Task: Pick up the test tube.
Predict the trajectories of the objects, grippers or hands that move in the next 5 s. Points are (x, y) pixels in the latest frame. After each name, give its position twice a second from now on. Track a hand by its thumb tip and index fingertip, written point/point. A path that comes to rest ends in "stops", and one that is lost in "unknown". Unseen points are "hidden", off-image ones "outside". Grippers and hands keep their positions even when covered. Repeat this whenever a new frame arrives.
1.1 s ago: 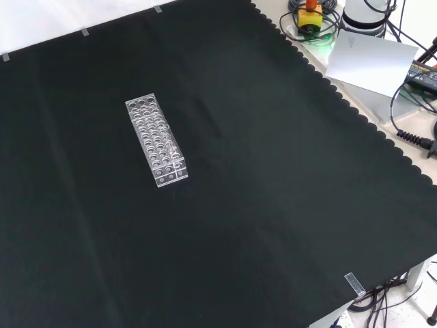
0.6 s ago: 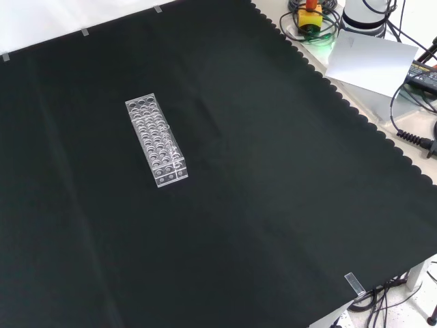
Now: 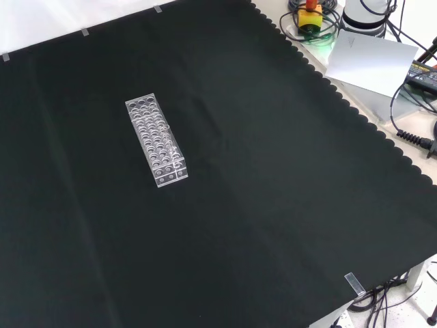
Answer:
white five-fingered robot hand: outside outside (200, 38)/(137, 28) (187, 78)/(127, 75) (185, 98)/(127, 99) (183, 119)/(128, 124) (189, 126)/(137, 132) (194, 130)/(146, 138) (191, 134)/(144, 141) (186, 136)/(143, 140) (182, 139)/(149, 139)

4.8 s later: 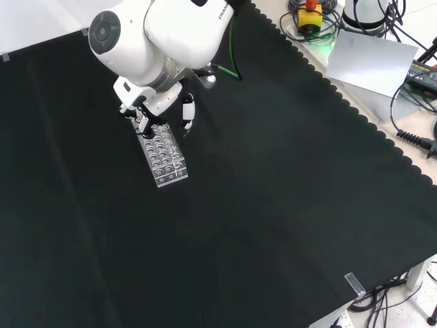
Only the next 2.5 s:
clear test tube: (172, 148) (172, 148) (173, 148) (169, 142) (165, 132) (159, 121)
white five-fingered robot hand: (183, 137)/(149, 137) (182, 141)/(150, 142) (182, 137)/(163, 137) (178, 134)/(160, 133) (175, 125)/(156, 123) (171, 114)/(152, 112)

